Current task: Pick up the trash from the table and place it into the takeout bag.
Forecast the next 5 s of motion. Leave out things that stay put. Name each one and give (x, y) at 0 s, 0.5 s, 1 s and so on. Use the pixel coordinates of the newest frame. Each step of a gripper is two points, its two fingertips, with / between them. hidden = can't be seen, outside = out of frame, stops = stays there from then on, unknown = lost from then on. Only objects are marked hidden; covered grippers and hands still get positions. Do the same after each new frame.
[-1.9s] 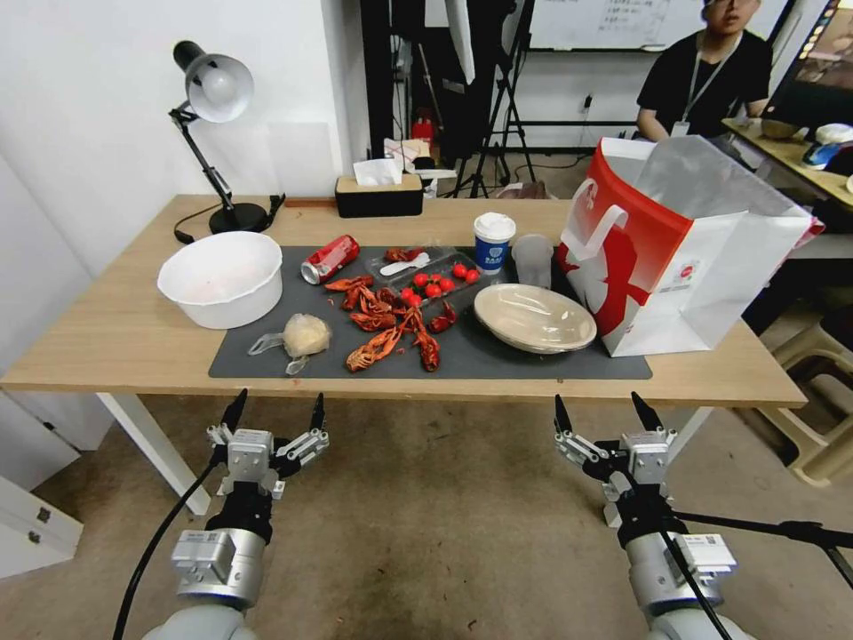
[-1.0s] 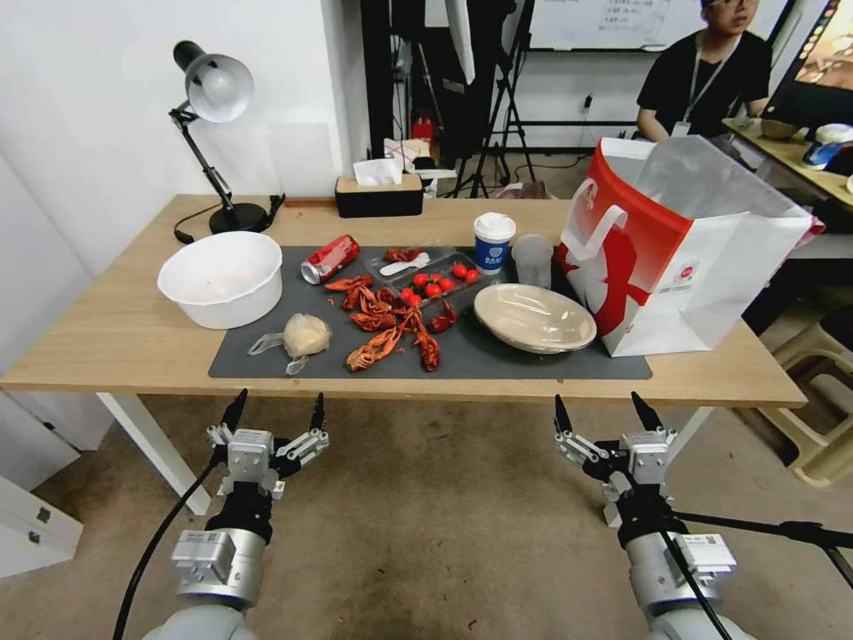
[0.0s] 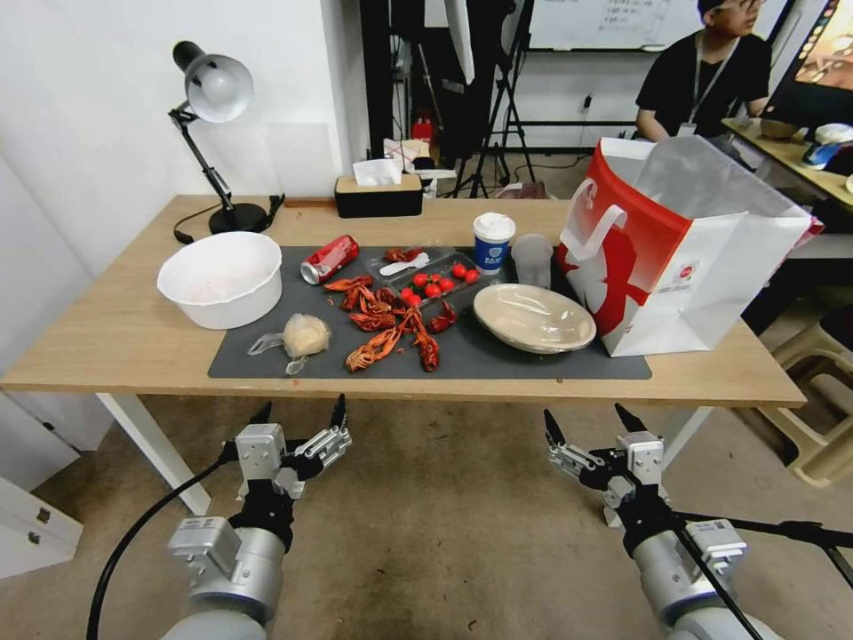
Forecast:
beige oval food container: (534, 319) (534, 319) (534, 319) (534, 319) (534, 319) (534, 319) (534, 317) (569, 264) (612, 199) (656, 133) (714, 132)
robot's left gripper: (274, 405)/(343, 398) (271, 406)/(341, 399) (268, 406)/(338, 398) (269, 403)/(339, 397) (266, 404)/(336, 397) (265, 404)/(335, 397) (263, 406)/(334, 398) (260, 406)/(331, 397) (247, 402)/(320, 391) stops
robot's right gripper: (615, 406)/(546, 413) (614, 406)/(546, 412) (602, 388)/(552, 372) (584, 372)/(566, 333) (565, 365)/(552, 324) (557, 352)/(552, 320) (560, 340)/(559, 331) (567, 329)/(567, 328) (595, 282)/(595, 282) (674, 191)/(674, 191) (767, 142)/(767, 142)

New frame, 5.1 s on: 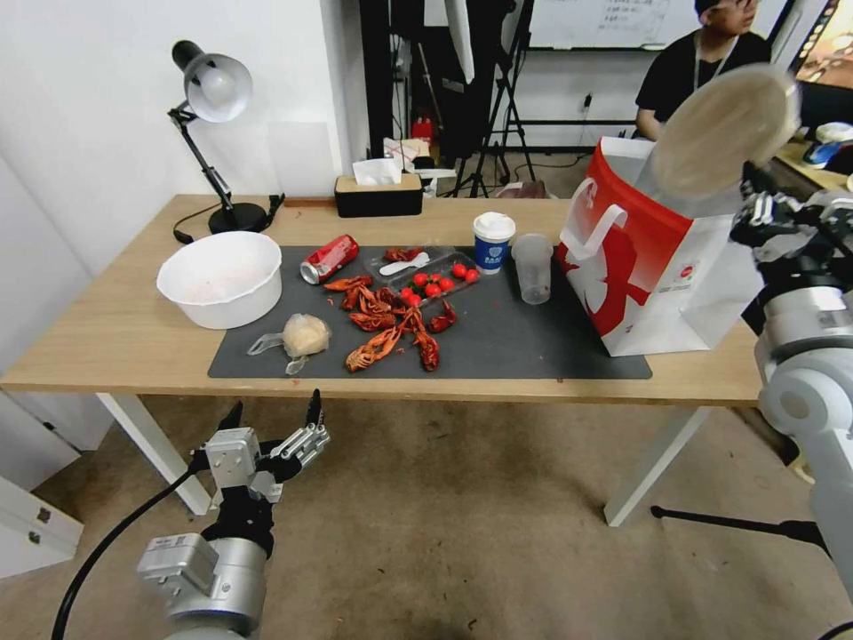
robot's right gripper: (765, 155)/(764, 155) (761, 177)/(721, 172) (767, 179)/(693, 170) (704, 254)/(627, 254) (673, 323)/(603, 325) (662, 381)/(596, 383) (647, 395)/(584, 397) (631, 354)/(568, 357) (603, 316)/(544, 318) (605, 305)/(546, 305) (602, 295)/(545, 294)

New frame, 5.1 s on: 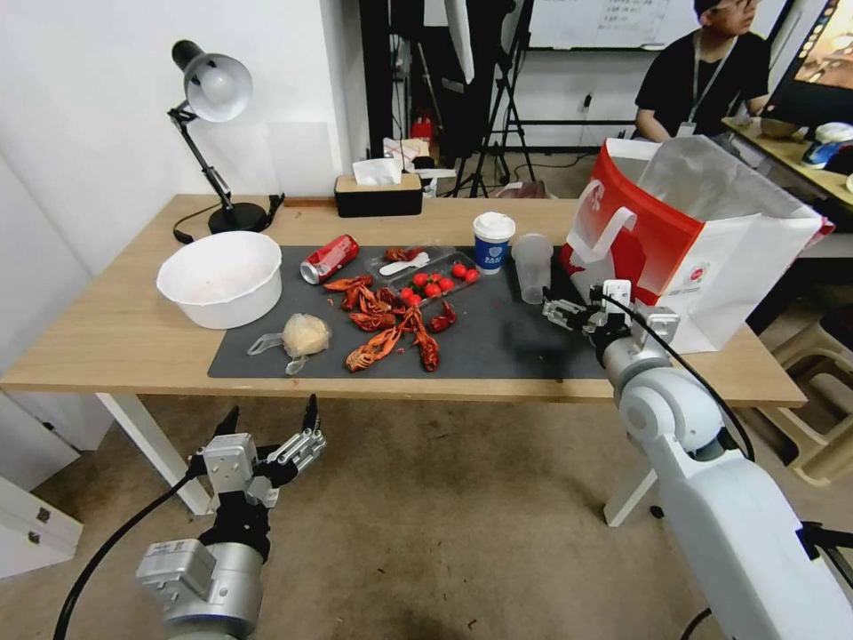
robot's left gripper: (245, 412)/(318, 400) (241, 409)/(314, 397) (241, 408)/(314, 397) (239, 409)/(312, 397) (236, 411)/(309, 398) (236, 411)/(310, 398) (234, 412)/(308, 398) (231, 414)/(306, 400) stops
robot's right gripper: (602, 291)/(544, 290) (599, 288)/(544, 287) (590, 275)/(536, 272) (579, 265)/(529, 261) (577, 268)/(527, 265) (567, 273)/(519, 271) (564, 275)/(516, 274) (556, 280)/(509, 279) (552, 284)/(506, 281) (546, 287)/(512, 284) (543, 290)/(521, 288)

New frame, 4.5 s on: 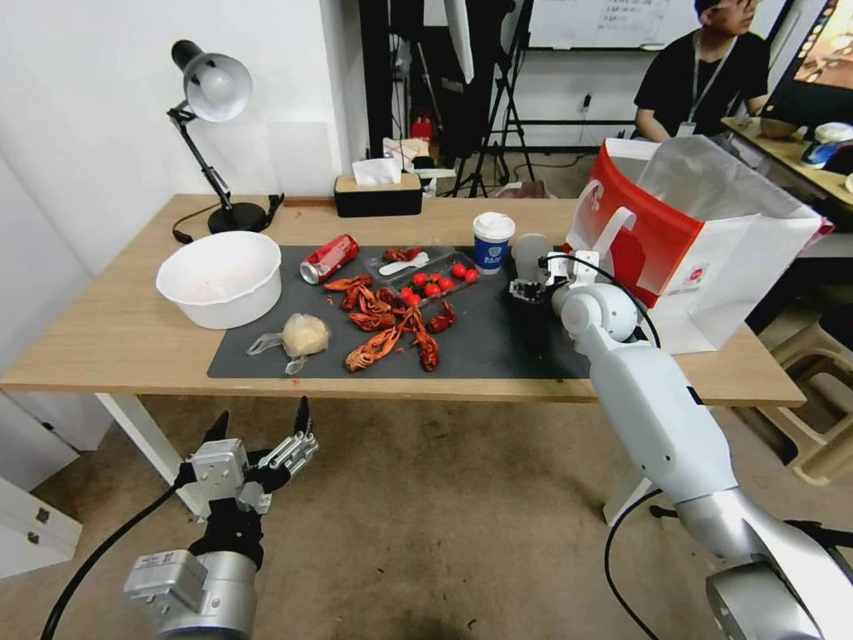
translucent plastic cup: (533, 268) (548, 273) (561, 278) (566, 281) (571, 285) (608, 233) (698, 141) hidden hidden hidden hidden
robot's right gripper: (546, 287)/(512, 284) (543, 290)/(521, 288) (572, 298)/(550, 295) (576, 320)/(552, 318) (575, 342)/(549, 343) (595, 285)/(563, 290) (728, 157)/(688, 161) (753, 161)/(700, 160) (765, 169)/(687, 165) (762, 176)/(684, 173) (741, 161)/(664, 161)

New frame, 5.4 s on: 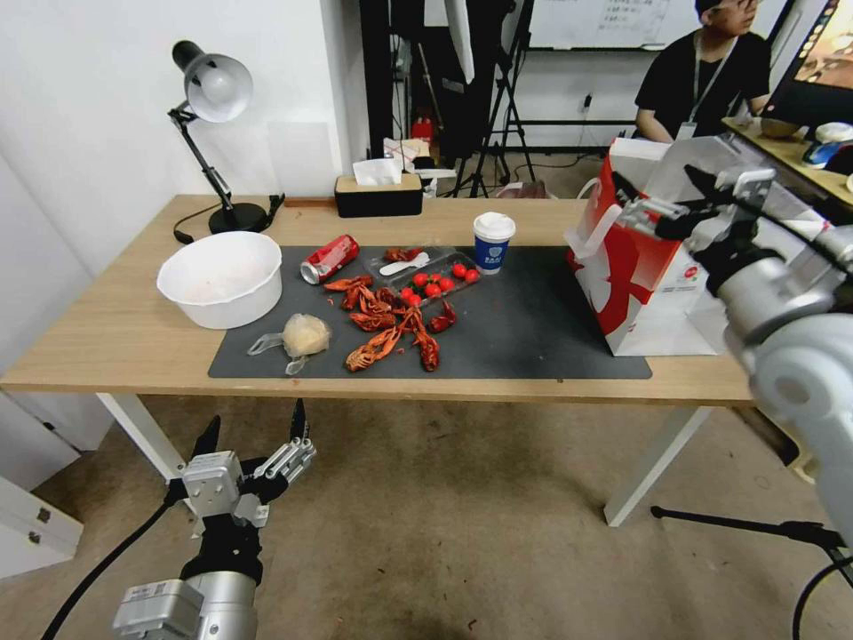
robot's right gripper: (682, 170)/(611, 178) (662, 252)/(591, 261) (654, 352)/(588, 355) (644, 395)/(581, 395) (637, 393)/(574, 395) (618, 354)/(556, 358) (581, 300)/(521, 303) (562, 286)/(507, 286) (548, 270)/(497, 269) (540, 258)/(489, 257) (533, 253)/(484, 253)

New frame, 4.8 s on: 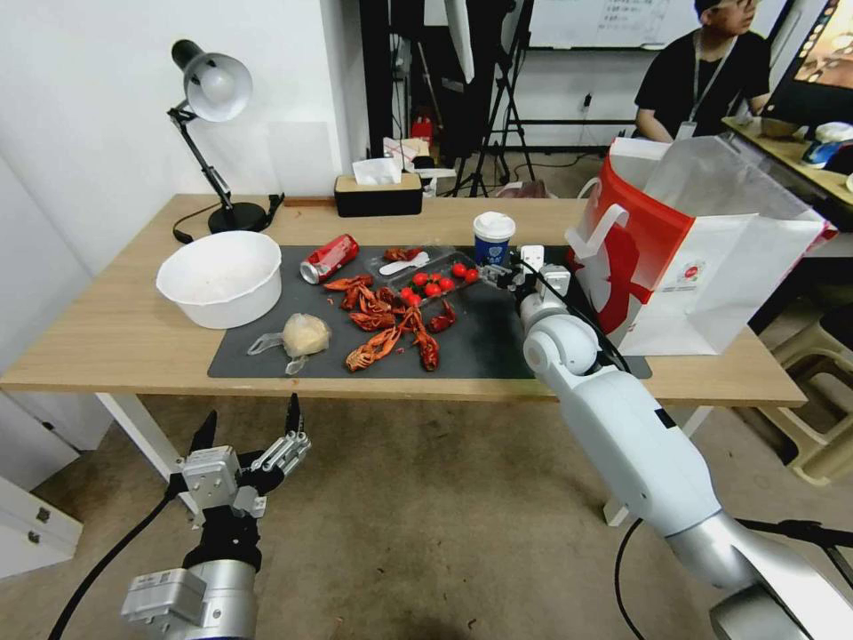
blue paper cup with white lid: (493, 243) (493, 243) (493, 243) (493, 243) (496, 243) (500, 239) (504, 234) (512, 229) (535, 209) (601, 146) (683, 117)
robot's left gripper: (221, 414)/(298, 398) (216, 416)/(293, 398) (213, 415)/(290, 397) (212, 413)/(289, 395) (209, 414)/(286, 395) (210, 413)/(287, 395) (207, 412)/(286, 393) (206, 410)/(285, 391) (204, 409)/(283, 390) (207, 406)/(286, 387) (213, 403)/(291, 386)
robot's right gripper: (541, 248)/(490, 247) (526, 254)/(479, 257) (517, 246)/(472, 250) (511, 250)/(469, 253) (500, 254)/(478, 255) (495, 253)/(488, 254) (502, 242)/(496, 243) (511, 240)/(505, 241) (533, 219)/(527, 220) (580, 165)/(573, 165) (667, 119)/(659, 119)

